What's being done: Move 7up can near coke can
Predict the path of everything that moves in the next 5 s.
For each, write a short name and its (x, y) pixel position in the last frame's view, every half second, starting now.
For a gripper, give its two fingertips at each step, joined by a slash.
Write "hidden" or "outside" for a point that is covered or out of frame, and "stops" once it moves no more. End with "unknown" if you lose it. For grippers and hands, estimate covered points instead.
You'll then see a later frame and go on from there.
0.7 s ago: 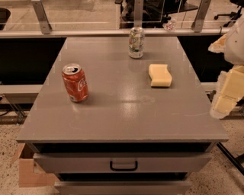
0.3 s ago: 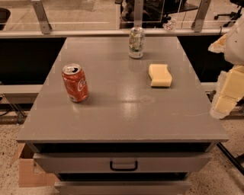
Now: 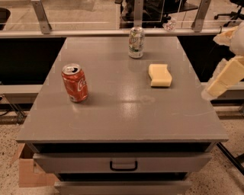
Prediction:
robot gripper with cream fingers: (205, 97)/(214, 39) (194, 81)/(213, 35) (186, 74)/(208, 34) (178, 72)/(202, 35) (167, 70)/(192, 37) (155, 68)/(181, 40) (142, 65)/(168, 40) (134, 62)/(160, 38) (130, 58)/(153, 36) (127, 53)/(145, 37) (127, 48)/(134, 38)

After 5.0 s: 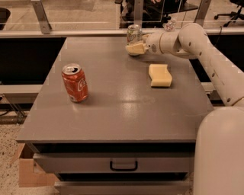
silver and green 7up can: (134, 40) (134, 39) (131, 41) (126, 46) (117, 51) (108, 57) (102, 66) (98, 77) (96, 82) stops
robot gripper with cream fingers: (127, 48)/(134, 38) (127, 47)/(133, 37) (125, 51)/(131, 39) (120, 56)/(126, 44) (111, 62)/(117, 49) (101, 69)/(108, 55) (95, 79)/(102, 64) (92, 90)/(98, 73) (90, 95)/(96, 77) (88, 98)/(95, 78) (97, 94)/(111, 68)

